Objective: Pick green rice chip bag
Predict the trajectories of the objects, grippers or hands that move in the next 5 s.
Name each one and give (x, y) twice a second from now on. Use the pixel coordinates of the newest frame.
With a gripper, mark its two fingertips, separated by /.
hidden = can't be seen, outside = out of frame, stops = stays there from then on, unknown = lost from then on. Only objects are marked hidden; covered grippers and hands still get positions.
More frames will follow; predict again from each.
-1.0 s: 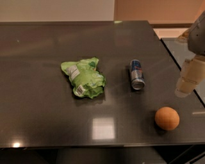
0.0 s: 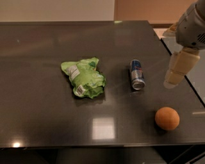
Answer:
robot gripper: (168, 86)/(164, 35) (147, 86)/(146, 37) (126, 85)/(129, 40) (108, 86)/(114, 44) (98, 91)/(105, 50) (88, 96)/(96, 57) (84, 98)/(92, 60) (83, 97)/(91, 63) (85, 94)/(91, 68) (86, 88)/(90, 76) (87, 86)/(90, 76)

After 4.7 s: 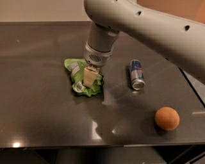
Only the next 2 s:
green rice chip bag: (85, 76) (85, 76) (85, 71) (84, 63) (83, 56)
robot gripper: (87, 87)/(90, 77) (87, 85)/(90, 76) (88, 79)/(90, 71) (89, 72)/(91, 64) (90, 65)/(91, 57)

